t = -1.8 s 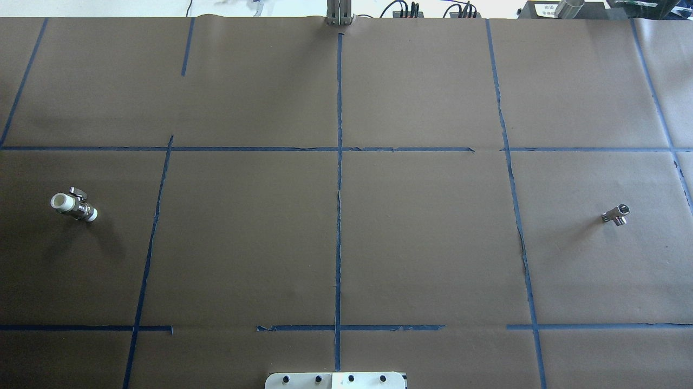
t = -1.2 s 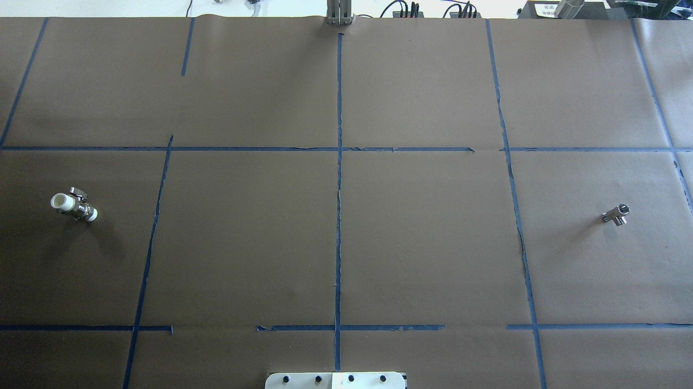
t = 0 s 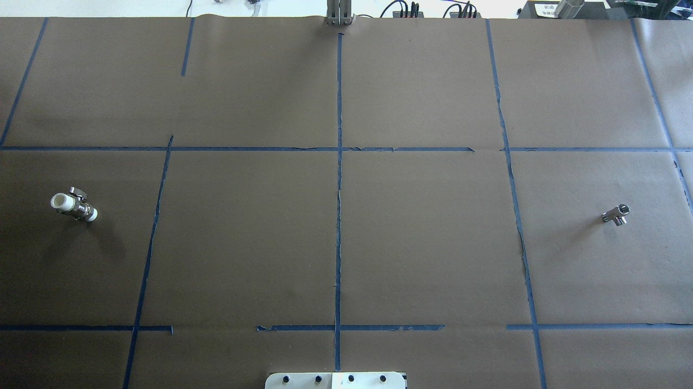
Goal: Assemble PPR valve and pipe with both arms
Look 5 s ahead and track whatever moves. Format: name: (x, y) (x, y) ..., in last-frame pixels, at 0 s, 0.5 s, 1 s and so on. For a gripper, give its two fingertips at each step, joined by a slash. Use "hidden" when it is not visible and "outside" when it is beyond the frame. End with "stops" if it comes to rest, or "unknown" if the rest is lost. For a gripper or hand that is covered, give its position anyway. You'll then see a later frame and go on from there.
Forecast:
white and metal PPR valve: (74, 206) (74, 206) (74, 206) (74, 206) (74, 206) (74, 206) (78, 203) (85, 199) (92, 194) (176, 187) (267, 201)
robot's left gripper: outside outside outside outside/(42, 199) (33, 208)/(76, 207) (36, 210)/(79, 210) (50, 210)/(76, 210) (58, 207)/(74, 208) (80, 193)/(95, 194) (166, 184)/(182, 185) (259, 205)/(276, 206)

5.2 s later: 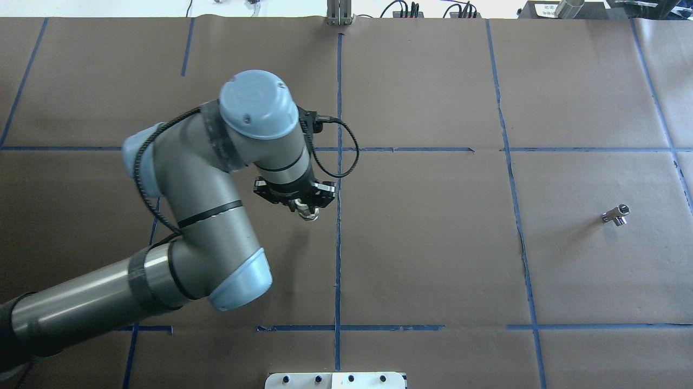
white and metal PPR valve: (304, 206) (341, 204) (340, 211) stops
robot's left gripper: (293, 207)/(310, 208) (334, 208)/(350, 209) (333, 215)/(349, 217) (333, 216)/(349, 218) (329, 216)/(350, 219) (318, 212)/(361, 217) (300, 205)/(346, 210) (259, 203)/(306, 207) (252, 205)/(299, 209) (247, 207)/(293, 211) (240, 209)/(287, 213)
robot's right gripper: outside outside outside outside outside outside outside (625, 197)/(662, 195) (606, 212)/(642, 207) (606, 216)/(633, 212) (607, 214)/(621, 212)

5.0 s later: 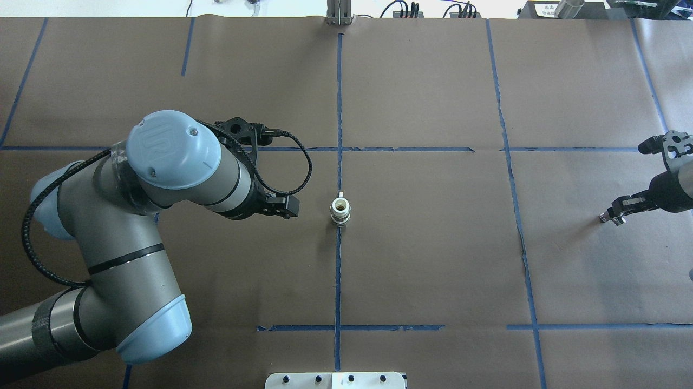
chrome pipe fitting: (615, 215) (569, 195) (504, 178) (400, 170) (334, 179) (338, 195) (340, 199) stops
robot's left gripper: (240, 210)/(286, 213) (238, 210)/(284, 214) (211, 218)/(258, 222) (194, 223)/(241, 227) stops
robot's right gripper: (608, 214)/(620, 212) (596, 203)/(606, 202) (485, 169)/(496, 172) (356, 163)/(369, 169) (326, 174)/(338, 180) (333, 192)/(345, 198) (333, 194)/(346, 199) (335, 196)/(348, 201) (336, 198)/(348, 204) (333, 204)/(346, 209) (331, 203)/(350, 211)

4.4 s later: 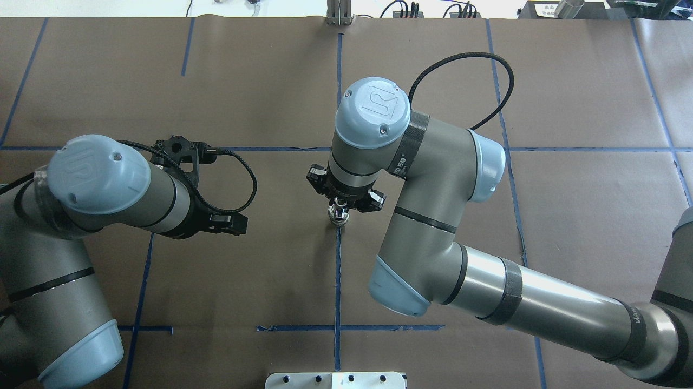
robot's left gripper: (190, 226)/(237, 230) (189, 226)/(236, 229) (189, 226)/(236, 229) (189, 225)/(236, 229) (168, 225)/(216, 230) (106, 208)/(154, 218) outside/(38, 198) outside outside outside outside
robot's right gripper: (333, 203)/(346, 208) (331, 203)/(349, 211) (330, 202)/(352, 212) (323, 193)/(362, 210) (391, 173)/(436, 192) (523, 165)/(571, 171) (684, 155)/outside outside outside outside outside

